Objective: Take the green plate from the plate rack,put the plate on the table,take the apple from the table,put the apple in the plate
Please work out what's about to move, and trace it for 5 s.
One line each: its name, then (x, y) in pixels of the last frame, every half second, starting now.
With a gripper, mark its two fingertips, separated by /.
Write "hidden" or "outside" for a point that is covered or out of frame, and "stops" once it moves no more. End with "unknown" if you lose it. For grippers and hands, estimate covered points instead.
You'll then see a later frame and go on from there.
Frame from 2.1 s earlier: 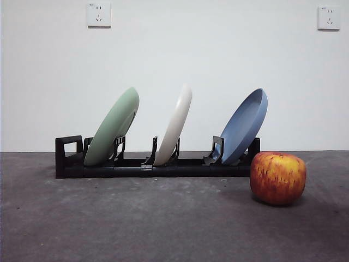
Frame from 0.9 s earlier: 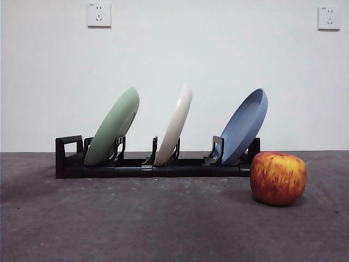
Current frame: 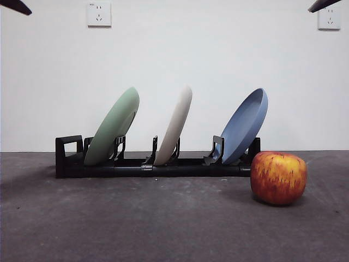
green plate: (112, 127) (112, 127) (112, 127) (113, 126) (116, 104) (120, 20) hidden (80, 71) (129, 174) (141, 192) (144, 193)
left gripper: (31, 14)/(55, 0) (84, 32)/(112, 15) (113, 69)/(140, 61) (121, 95)/(140, 91) (135, 94)/(137, 94) outside outside (118, 43)/(123, 40) (173, 164)/(176, 166) (186, 193)/(193, 197) (183, 106)/(221, 108)
right gripper: (309, 10)/(311, 12) (312, 15)/(315, 17) (315, 17)/(318, 19) (318, 19)/(321, 21) (318, 18)/(322, 21) (318, 18)/(321, 20) (317, 18)/(321, 20) (318, 19)/(322, 21) (321, 20)/(324, 22) (326, 22)/(330, 24) (333, 24)/(336, 27)

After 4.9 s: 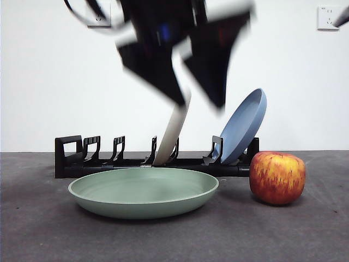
red and yellow apple: (278, 178) (278, 178) (278, 178) (278, 178) (200, 105) (152, 109) (144, 152) (147, 173) (152, 174) stops
right gripper: (333, 24)/(336, 27) outside (266, 95)/(321, 113) (255, 159)/(310, 167) (184, 89)/(230, 106) (133, 99)/(179, 109) (122, 147)/(169, 146) (125, 169)/(173, 163) (114, 120)/(177, 126) (121, 11)/(180, 33) outside

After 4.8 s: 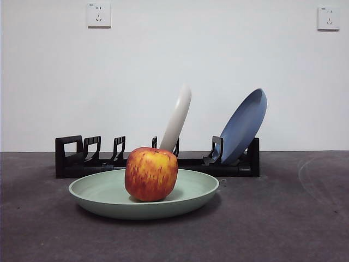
right gripper: outside outside (278, 28)/(284, 33) (254, 29)/(260, 34) (268, 40)/(275, 45) (270, 41)/(277, 46) (270, 41)/(278, 46) (270, 41)/(278, 46) (272, 42)/(279, 47) (292, 115)/(299, 120) outside

